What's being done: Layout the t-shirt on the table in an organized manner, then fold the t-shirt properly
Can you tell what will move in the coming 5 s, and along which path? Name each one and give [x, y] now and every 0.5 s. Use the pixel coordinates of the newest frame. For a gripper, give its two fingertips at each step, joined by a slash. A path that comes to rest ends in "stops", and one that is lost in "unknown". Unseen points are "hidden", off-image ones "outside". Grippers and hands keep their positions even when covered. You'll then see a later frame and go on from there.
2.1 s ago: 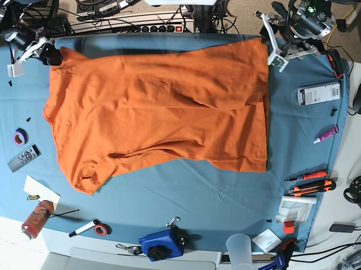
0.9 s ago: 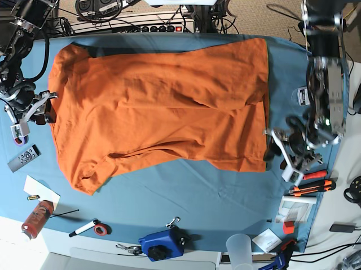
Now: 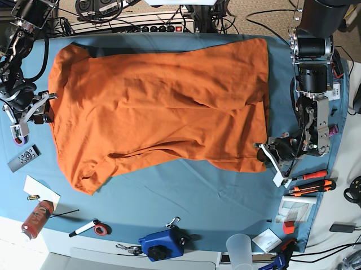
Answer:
orange t-shirt: [155, 110] [156, 117] [162, 127] [168, 132] [173, 136] [178, 138] [182, 140] stops
robot's left gripper: [261, 161]/[259, 161] [261, 190]/[259, 189] [285, 194]/[284, 194] [284, 201]/[283, 201] [301, 205]/[300, 205] [298, 206]/[286, 204] [281, 187]/[272, 182] [290, 117]/[279, 110] [291, 97]/[277, 91] [286, 98]/[272, 92] [279, 101]/[265, 94]
robot's right gripper: [55, 114]/[46, 116] [53, 114]/[44, 116] [53, 115]/[44, 117] [53, 116]/[44, 118] [47, 117]/[38, 118] [44, 128]/[34, 129] [50, 125]/[40, 126] [51, 121]/[41, 122] [51, 121]/[41, 122] [51, 118]/[42, 118] [71, 88]/[63, 90]

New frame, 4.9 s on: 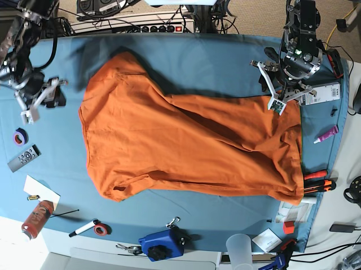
orange t-shirt: [183, 141] [183, 141] [184, 141] [191, 146] [200, 149] [200, 149] [200, 149] [200, 149] [200, 149] [193, 148] [188, 144]
robot's left gripper: [279, 101]/[265, 94] [279, 101]/[265, 95] [279, 101]/[265, 94] [279, 101]/[265, 94] [276, 100]/[262, 94] [276, 100]/[262, 94] [276, 100]/[262, 94] [276, 100]/[262, 94] [275, 104]/[261, 98] [276, 100]/[267, 97] [281, 97]/[280, 96]
robot's right gripper: [67, 98]/[58, 100] [95, 71]/[88, 73] [109, 76]/[102, 76] [87, 108]/[87, 108] [111, 150]/[110, 151] [114, 183]/[106, 185] [102, 133]/[94, 134] [113, 124]/[105, 125] [120, 125]/[119, 125] [95, 108]/[94, 108] [99, 87]/[99, 87]

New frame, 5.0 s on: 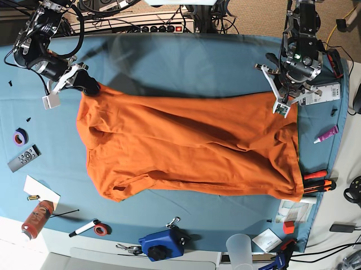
orange t-shirt: [188, 144] [188, 142] [187, 141] [187, 141] [187, 140] [186, 131] [184, 120] [182, 118] [180, 142] [146, 164] [128, 174]
robot's left gripper: [281, 97]/[280, 96] [292, 82]/[292, 81] [294, 86]/[280, 78] [285, 95]/[275, 87] [277, 96]/[276, 95] [283, 75]/[282, 75] [298, 62]/[298, 62] [299, 61]/[299, 60] [300, 135]/[299, 135] [314, 220]/[313, 220] [268, 233]/[267, 233]
robot's right gripper: [99, 87]/[99, 87] [95, 87]/[95, 87] [94, 82]/[93, 82] [94, 82]/[93, 82] [94, 82]/[93, 82] [91, 85]/[90, 85] [82, 65]/[81, 65] [70, 66]/[70, 66] [37, 129]/[36, 129] [35, 215]/[35, 215] [55, 213]/[54, 213]

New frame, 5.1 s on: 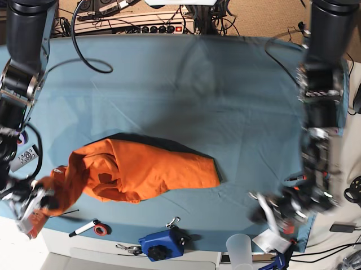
orange t-shirt: [129, 173] [128, 171] [124, 168] [126, 167] [131, 167] [152, 160] [152, 158] stops
robot's left gripper: [252, 222]/[251, 221] [178, 196]/[168, 187] [154, 182]/[144, 172] [167, 165]/[167, 165] [180, 174]/[180, 174] [225, 148]/[224, 147] [223, 150]/[214, 143] [183, 194]/[171, 186] [182, 182]/[169, 175] [170, 182]/[158, 175] [177, 179]/[176, 179]
robot's right gripper: [59, 202]/[58, 202] [70, 146]/[70, 147] [64, 119]/[64, 119] stops

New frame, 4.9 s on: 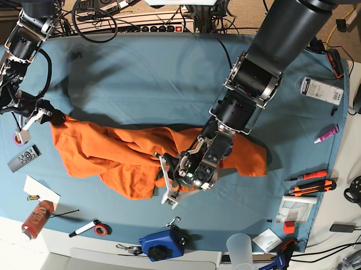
orange t-shirt: [152, 157] [158, 157] [164, 148] [173, 126] [171, 127] [156, 171] [163, 192] [170, 213] [174, 235] [175, 224] [179, 197]
robot's left gripper: [174, 176]/[173, 176] [192, 199]/[191, 199] [252, 132]/[251, 132] [246, 69]/[245, 69] [247, 71]/[246, 71] [274, 190]/[273, 190] [294, 211]/[293, 211] [317, 268]/[316, 268] outside [299, 245]/[298, 245] [310, 197]/[309, 197]
robot's right gripper: [65, 117]/[65, 117] [61, 137]/[61, 137] [62, 137]/[61, 137] [67, 120]/[67, 120] [63, 135]/[63, 135] [22, 221]/[22, 221] [14, 229]/[14, 229] [28, 256]/[27, 256] outside [50, 260]/[49, 260] [61, 210]/[61, 211]

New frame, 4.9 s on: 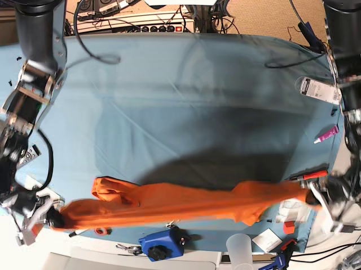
orange t-shirt: [178, 204] [182, 171] [184, 140] [174, 130] [172, 132] [172, 132] [172, 132] [172, 132] [171, 128] [173, 119] [175, 133]
robot's left gripper: [311, 208]/[310, 208] [300, 154]/[300, 154] [302, 101]/[302, 101] [305, 81]/[294, 82] [310, 135]/[297, 134] [272, 134]/[259, 132] [265, 135]/[259, 134] [257, 133]/[257, 133] [284, 104]/[283, 104] [285, 57]/[285, 57] [295, 103]/[294, 103]
robot's right gripper: [63, 220]/[62, 220] [53, 163]/[52, 163] [69, 97]/[68, 97] [71, 77]/[70, 77] [71, 77]/[70, 78] [70, 77]/[70, 77] [70, 77]/[70, 77] [70, 79]/[70, 79] [69, 84]/[69, 84] [67, 92]/[67, 92] [56, 137]/[55, 137]

